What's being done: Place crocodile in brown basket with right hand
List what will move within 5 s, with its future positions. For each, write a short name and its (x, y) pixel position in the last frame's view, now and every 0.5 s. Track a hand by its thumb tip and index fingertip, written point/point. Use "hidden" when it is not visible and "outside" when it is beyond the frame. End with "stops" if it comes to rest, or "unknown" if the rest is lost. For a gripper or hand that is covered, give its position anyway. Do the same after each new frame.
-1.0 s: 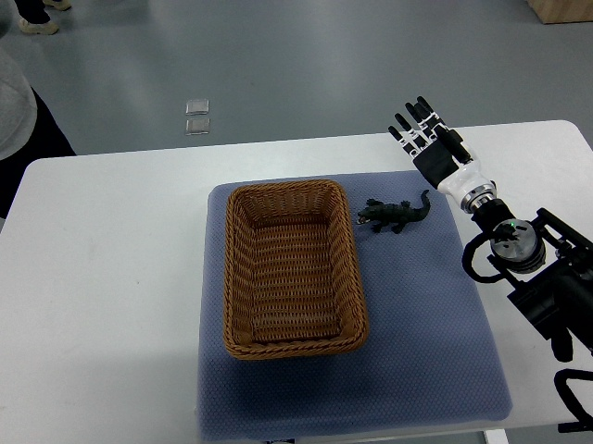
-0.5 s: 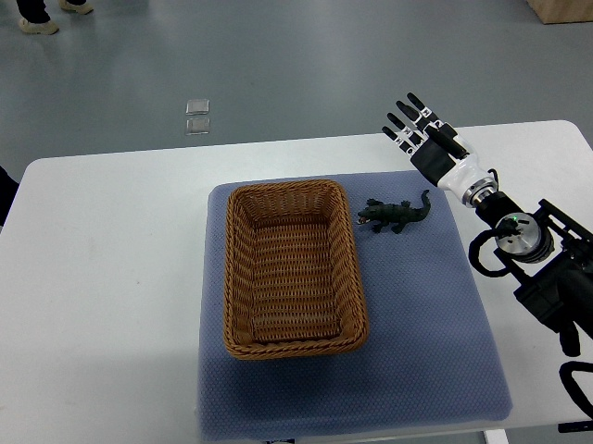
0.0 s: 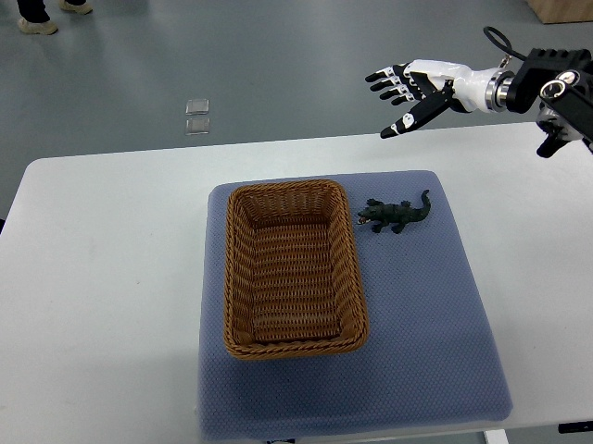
dark green toy crocodile: (395, 213) (395, 213) (395, 213) (395, 213) (395, 213) (395, 215) (392, 214) (392, 199) (401, 163) (358, 143) (325, 176)
right five-fingered robot hand: (383, 135)/(367, 79) (391, 180)/(365, 131) (395, 210)/(363, 166) (403, 221)/(371, 182) (406, 224)/(375, 186) (404, 224)/(376, 198) (400, 224)/(376, 203) (401, 210)/(380, 190) (414, 174)/(391, 155) (378, 153)/(348, 132) (345, 186)/(314, 165)

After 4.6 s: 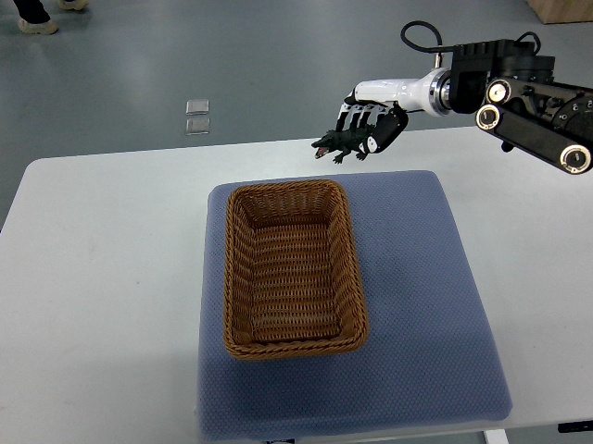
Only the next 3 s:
dark green toy crocodile: (348, 141) (320, 184) (292, 228) (278, 254) (285, 254) (291, 254) (296, 253)
right five-fingered robot hand: (370, 150)/(338, 129) (339, 194)/(308, 173) (309, 238)/(278, 218) (293, 253)/(263, 229) (297, 222)/(271, 187) (302, 192)/(278, 145) (305, 174)/(283, 120)

